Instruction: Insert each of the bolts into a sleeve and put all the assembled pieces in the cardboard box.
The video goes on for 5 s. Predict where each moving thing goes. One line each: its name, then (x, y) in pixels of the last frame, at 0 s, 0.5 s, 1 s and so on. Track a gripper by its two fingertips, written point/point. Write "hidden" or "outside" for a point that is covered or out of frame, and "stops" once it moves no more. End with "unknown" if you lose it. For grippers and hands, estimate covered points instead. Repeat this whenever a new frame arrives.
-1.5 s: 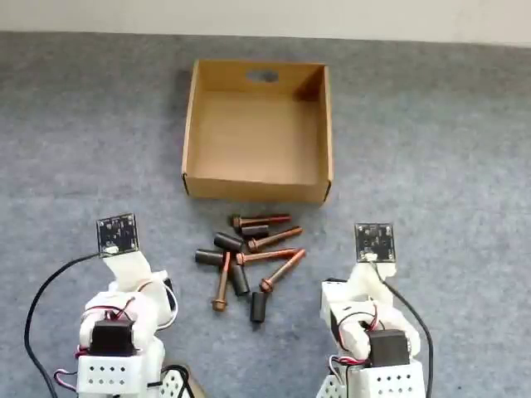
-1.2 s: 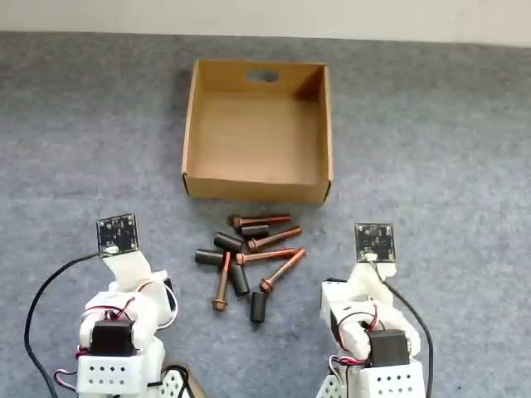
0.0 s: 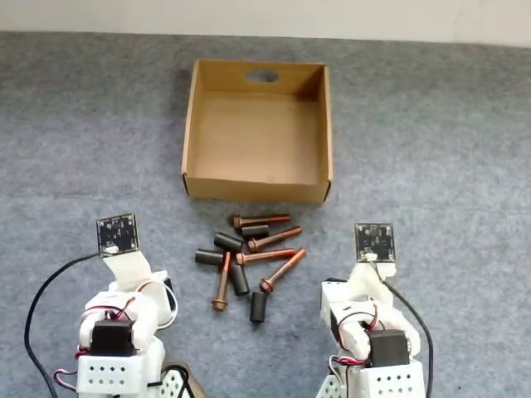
black sleeve: (258, 307) (258, 307) (258, 307) (258, 307) (258, 307) (258, 307) (258, 307) (258, 307) (264, 302) (272, 294) hidden
right gripper: (334, 288)/(339, 288) (329, 264)/(335, 263) (334, 221)/(339, 221) (357, 165)/(362, 165) (367, 164)/(374, 163) (341, 214)/(349, 213) (260, 290)/(275, 280) (250, 308)/(271, 293) (257, 305)/(272, 296) (280, 294)/(295, 286) (337, 282)/(353, 279)

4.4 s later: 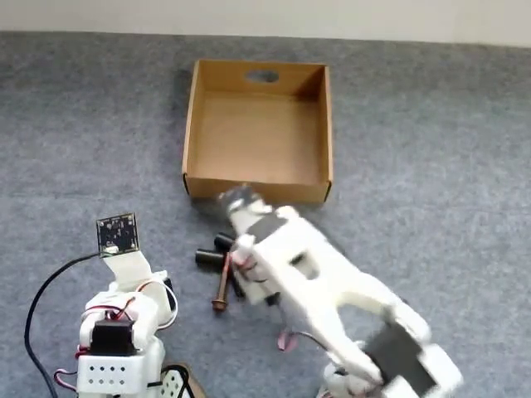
left gripper: (150, 294)/(156, 294) (150, 294)/(156, 294) (150, 294)/(156, 294) (150, 294)/(156, 294) (146, 284)/(152, 283) (122, 241)/(127, 241) (103, 236)/(110, 236) (148, 257)/(163, 262) (193, 277)/(216, 287) (205, 288)/(227, 297) (212, 289)/(222, 293)
right gripper: (265, 298)/(280, 289) (337, 279)/(353, 276) (335, 294)/(352, 291) (338, 278)/(355, 275) (336, 266)/(353, 263) (318, 269)/(335, 265) (319, 275)/(336, 272) stops

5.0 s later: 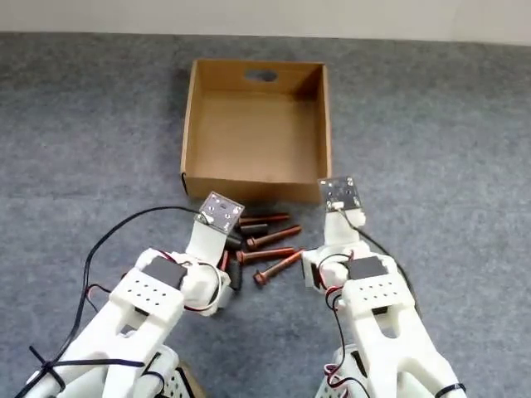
copper bolt: (220, 282) (212, 290) (188, 290) (143, 260) (133, 242) (133, 235) (133, 232) (133, 232) (130, 235) (123, 242) (106, 247)
left gripper: (212, 289)/(222, 293) (203, 294)/(212, 299) (176, 288)/(181, 297) (133, 257)/(136, 266) (117, 236)/(122, 246) (90, 220)/(108, 229) (98, 234)/(116, 234) (116, 243)/(131, 235) (117, 236)/(126, 228) (115, 237)/(125, 233) (102, 237)/(112, 238)

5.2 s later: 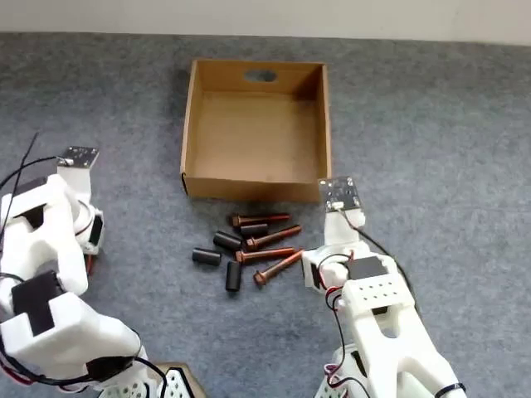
black sleeve: hidden hidden hidden hidden hidden (309, 233) (291, 205) (299, 196) (305, 196) stops
copper bolt: (93, 248) (90, 247) (95, 238) (99, 230) (100, 230) (114, 187) (176, 128) (254, 128) (297, 146) (307, 146) (308, 145)
left gripper: (90, 237)/(100, 240) (87, 236)/(97, 239) (92, 226)/(102, 228) (96, 217)/(107, 220) (89, 206)/(100, 209) (97, 177)/(108, 179) (168, 112)/(181, 113) (247, 114)/(261, 117) (291, 132)/(304, 137) (301, 133)/(314, 138) (303, 131)/(316, 137)
right gripper: (319, 275)/(336, 272) (319, 275)/(336, 272) (319, 275)/(336, 272) (319, 275)/(336, 272) (316, 266)/(333, 263) (300, 232)/(318, 228) (280, 203)/(300, 198) (288, 195)/(308, 189) (294, 194)/(315, 188) stops

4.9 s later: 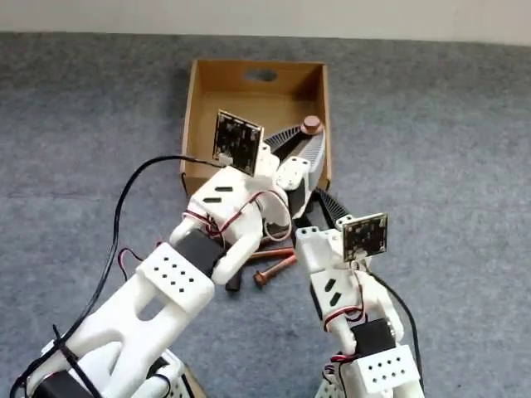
black sleeve: (306, 196) (307, 196) hidden hidden hidden hidden hidden (303, 208) (302, 181) (301, 148) (291, 155)
copper bolt: (309, 143) (304, 149) (303, 154) (304, 161) hidden hidden hidden (303, 210) (302, 184) (301, 151) (286, 151)
left gripper: (304, 129)/(317, 135) (298, 135)/(311, 140) (297, 141)/(310, 145) (299, 148)/(312, 151) (295, 170)/(307, 174) (291, 182)/(332, 190) (234, 202)/(266, 209) (163, 225)/(175, 228) (149, 232)/(156, 234) (149, 235)/(156, 236) (154, 239)/(161, 240)
right gripper: (295, 194)/(316, 188) (296, 194)/(317, 188) (296, 193)/(317, 188) (295, 194)/(316, 189) (293, 197)/(314, 192) (295, 197)/(316, 192) (294, 200)/(315, 195) (293, 204)/(313, 199) (292, 180)/(312, 175) (290, 148)/(311, 144) (277, 144)/(295, 141)

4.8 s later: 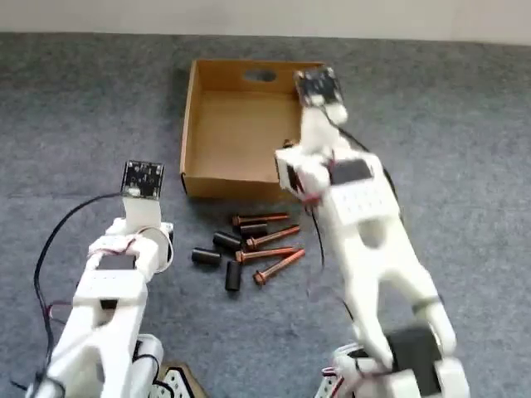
black sleeve: (291, 155) hidden hidden hidden hidden hidden (314, 156) stops
copper bolt: (291, 161) (279, 137) (291, 139) hidden hidden hidden (314, 163) stops
left gripper: (151, 238)/(158, 240) (158, 240)/(165, 241) (160, 245)/(167, 247) stops
right gripper: (282, 155)/(300, 151) (270, 129)/(287, 125) (283, 134)/(299, 132) (289, 144)/(308, 142) (289, 148)/(319, 146) (292, 137)/(327, 134) (302, 116)/(333, 115) (304, 119)/(330, 119) (274, 207)/(297, 200) (245, 294)/(265, 280) (224, 279)/(246, 269)

